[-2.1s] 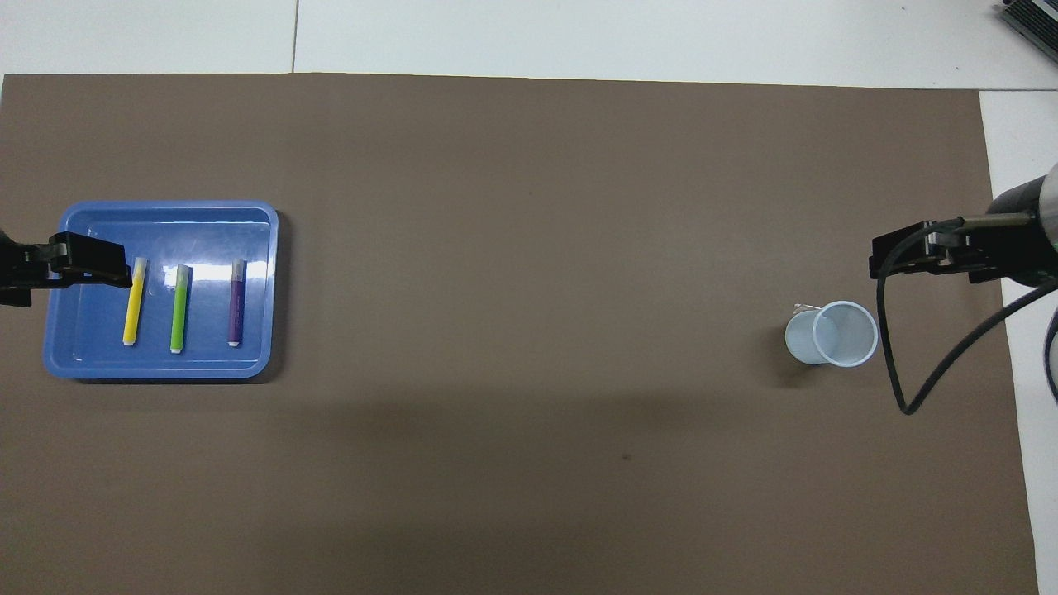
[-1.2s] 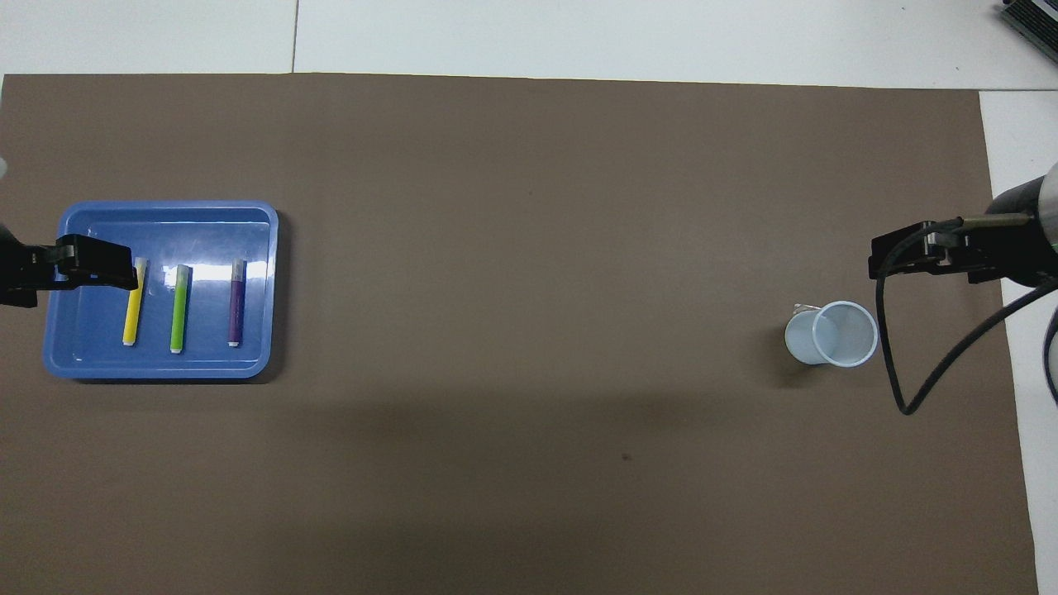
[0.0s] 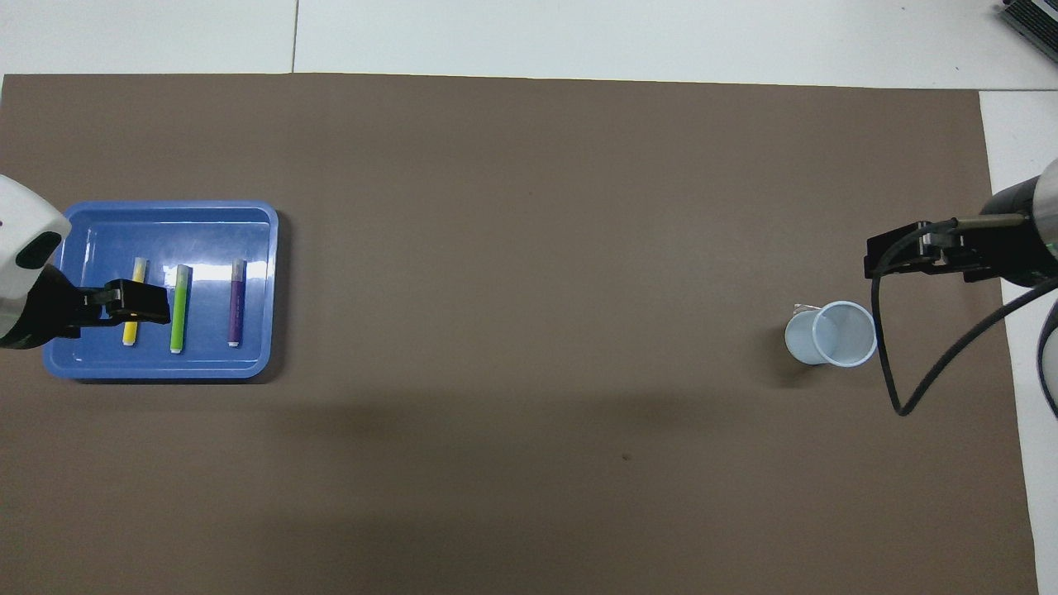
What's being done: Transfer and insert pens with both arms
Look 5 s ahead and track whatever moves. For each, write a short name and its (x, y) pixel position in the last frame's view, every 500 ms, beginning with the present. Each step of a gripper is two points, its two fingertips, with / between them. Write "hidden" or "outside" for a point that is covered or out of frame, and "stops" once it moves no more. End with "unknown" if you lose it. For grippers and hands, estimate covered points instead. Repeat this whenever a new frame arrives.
robot's left gripper: (159, 312)/(74, 327) (171, 313)/(95, 324) (199, 301)/(129, 312) (215, 297)/(149, 303) (223, 293)/(162, 298) (241, 286)/(183, 291) (248, 284)/(197, 289) (251, 285)/(207, 289) (247, 285)/(218, 288) (242, 288)/(227, 291) (242, 294)/(232, 296)
robot's right gripper: (966, 270)/(872, 267) (940, 244)/(846, 245) (932, 237)/(839, 240) (933, 237)/(840, 244) (929, 242)/(838, 248) (917, 239)/(827, 245) (908, 239)/(822, 241) (862, 234)/(785, 226) (821, 231)/(747, 213) (811, 231)/(738, 210) (779, 230)/(712, 199)

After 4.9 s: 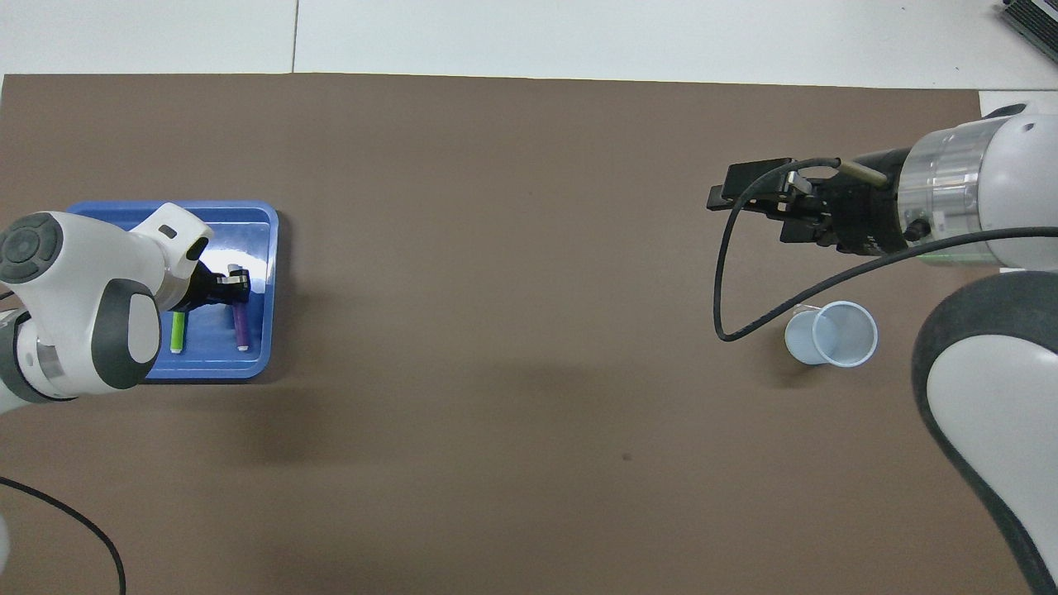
purple pen: (238, 307) (225, 293) (235, 270) (259, 256) (294, 258) (330, 267) (362, 282) (364, 288) stops
robot's left gripper: (242, 294)/(232, 296) (230, 281)/(219, 285) (230, 250)/(221, 258) (258, 244)/(254, 257) (296, 247)/(294, 261) (337, 259)/(336, 274) (358, 273)/(356, 289) (362, 278)/(359, 294) (369, 282)/(367, 298) stops
robot's right gripper: (780, 230)/(713, 200) (754, 216)/(697, 169) (709, 225)/(660, 161) (666, 235)/(617, 169) (580, 244)/(527, 180) (481, 273)/(419, 219) (432, 299)/(372, 257) (412, 302)/(363, 270) (405, 298)/(363, 270) (390, 309)/(350, 285) (388, 301)/(359, 284)

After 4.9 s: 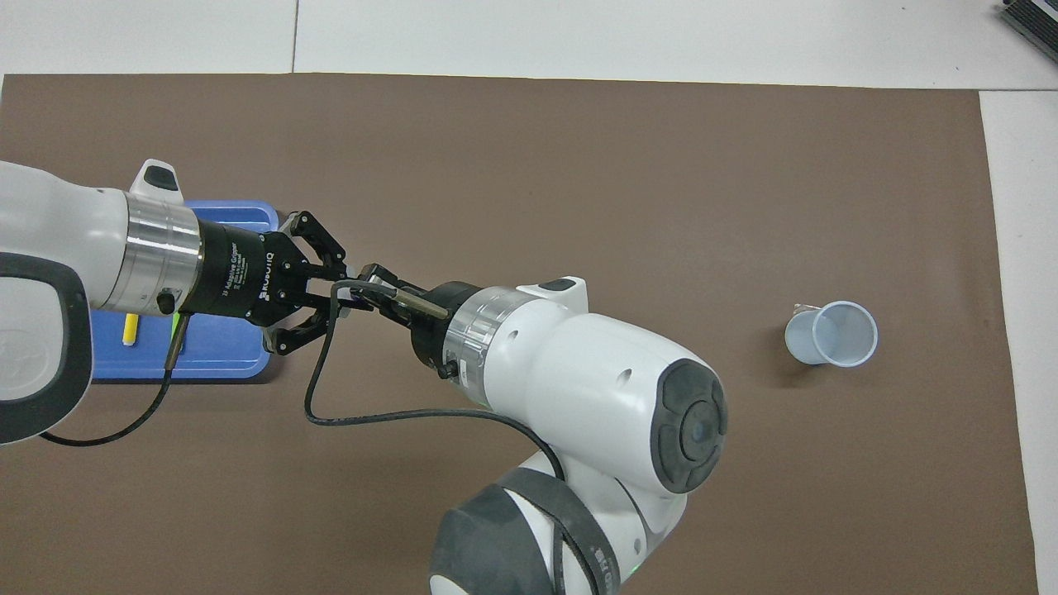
purple pen: (367, 294) (364, 294) (366, 293) (400, 280) (484, 261) (646, 261) (783, 277) (841, 305) (838, 320) (833, 326) (826, 324)
robot's left gripper: (369, 286)/(366, 302) (364, 284)/(362, 300) (365, 282)/(362, 304) (361, 267)/(352, 329) (322, 269)/(311, 321) (266, 298)/(234, 333) (164, 310)/(121, 325) (134, 303)/(91, 306) (151, 281)/(111, 283) (172, 269)/(135, 272) (184, 268)/(154, 271)
robot's right gripper: (388, 301)/(359, 284) (382, 297)/(370, 289) (384, 296)/(371, 288) (398, 282)/(386, 274) (483, 260)/(471, 254) (653, 258)/(640, 256) (807, 264)/(794, 269) (881, 302)/(870, 309) (860, 310)/(848, 316) (858, 318)/(846, 324) (866, 307)/(840, 318)

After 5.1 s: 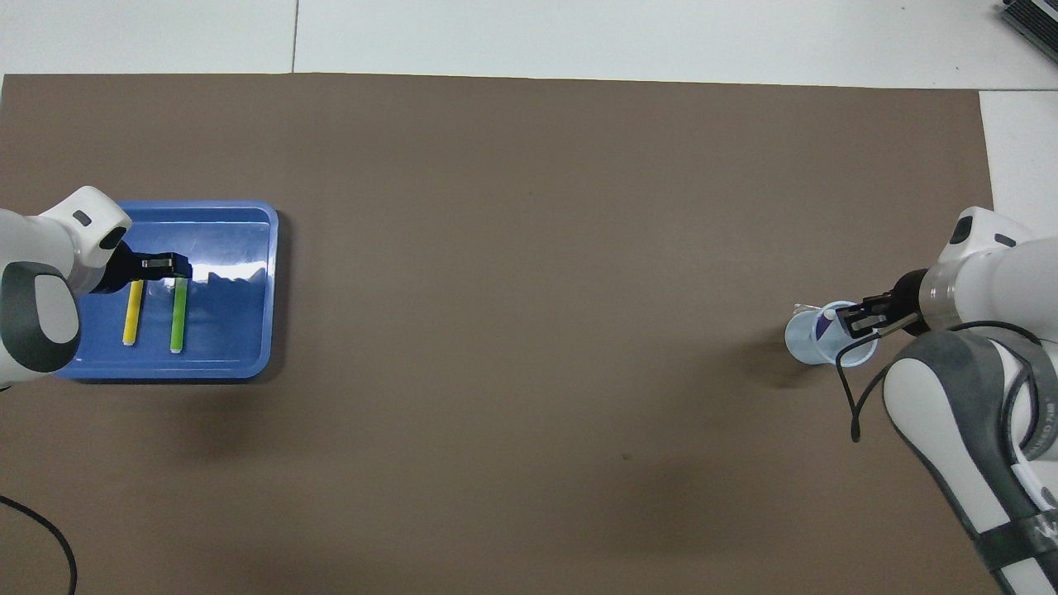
green pen: (180, 309) (179, 309) (174, 309) (175, 310) (181, 299) (212, 276) (263, 265) (303, 278) (340, 290) (360, 293) (365, 302)
robot's left gripper: (186, 269)/(155, 272) (185, 289)/(151, 293) (177, 290)/(167, 291) (179, 293)/(170, 294) (176, 274)/(166, 279) (207, 259)/(200, 269) (265, 254)/(261, 267) (307, 258)/(304, 272) (342, 280)/(340, 295) (358, 285)/(357, 300) (358, 296)/(357, 311)
robot's right gripper: (867, 304)/(841, 315) (845, 289)/(813, 299) (834, 272)/(778, 283) (824, 265)/(765, 274) (820, 264)/(762, 272) (787, 257)/(732, 253) (717, 253)/(662, 234) (581, 259)/(523, 225) (513, 296)/(452, 258) (460, 331)/(389, 302) (433, 328)/(367, 303)

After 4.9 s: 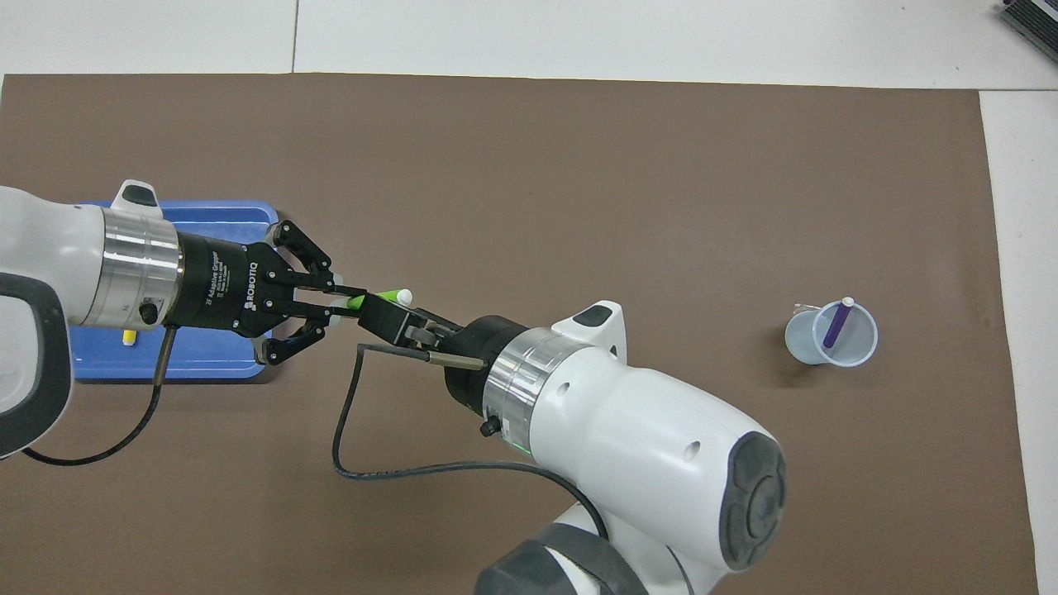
green pen: (365, 301) (365, 310) (365, 311) (365, 311) (365, 310) (378, 307) (403, 304) (511, 296) (664, 301) (749, 307) (823, 312)
robot's left gripper: (358, 294)/(357, 309) (358, 303)/(357, 318) (358, 303)/(357, 318) (357, 303)/(356, 318) (356, 301)/(355, 316) (355, 299)/(353, 318) (348, 281)/(345, 334) (314, 287)/(305, 332) (202, 318)/(173, 344) (96, 329)/(55, 337) (79, 310)/(39, 309)
robot's right gripper: (433, 329)/(368, 305) (415, 303)/(369, 285) (411, 303)/(366, 285) (402, 307)/(363, 291) (393, 302)/(375, 295) (392, 301)/(377, 295) (414, 296)/(399, 291) (520, 282)/(507, 279) (673, 282)/(660, 282) (854, 302)/(841, 308) (866, 292)/(854, 298)

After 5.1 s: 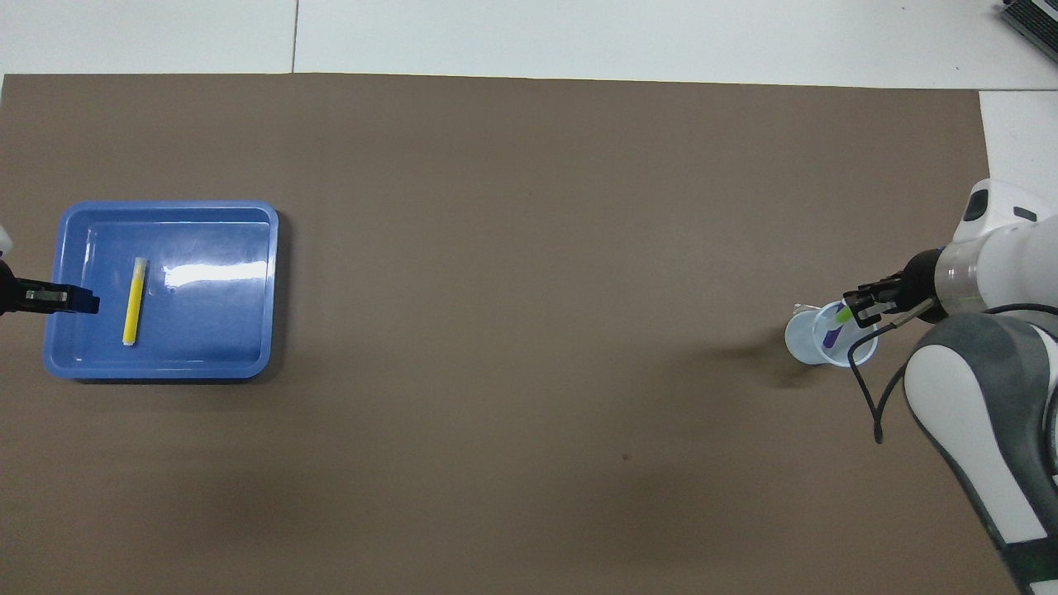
green pen: (845, 314) (837, 315) (832, 326) (832, 345) (838, 345) (838, 345) (838, 345) hidden hidden hidden hidden
yellow pen: (134, 301) (134, 301) (134, 301) (133, 301) (132, 301) (126, 302) (138, 307) (170, 301) (222, 285) (284, 283) (352, 292)
robot's left gripper: (89, 304)/(52, 302) (112, 285)/(77, 283) (139, 277)/(107, 274) (136, 277)/(105, 275) (141, 281)/(116, 280) (130, 281)/(119, 281) (141, 284)/(130, 286) (168, 280)/(157, 288) (215, 266)/(210, 280) (271, 263)/(270, 279) (334, 284)/(334, 300)
robot's right gripper: (861, 293)/(849, 299) (857, 300)/(845, 305) (864, 297)/(839, 309) (864, 287)/(837, 299) (823, 274)/(791, 284) (763, 264)/(730, 267) (724, 258)/(689, 252) (709, 260)/(653, 244) (701, 251)/(650, 235) (627, 247)/(584, 213) (542, 270)/(491, 238)

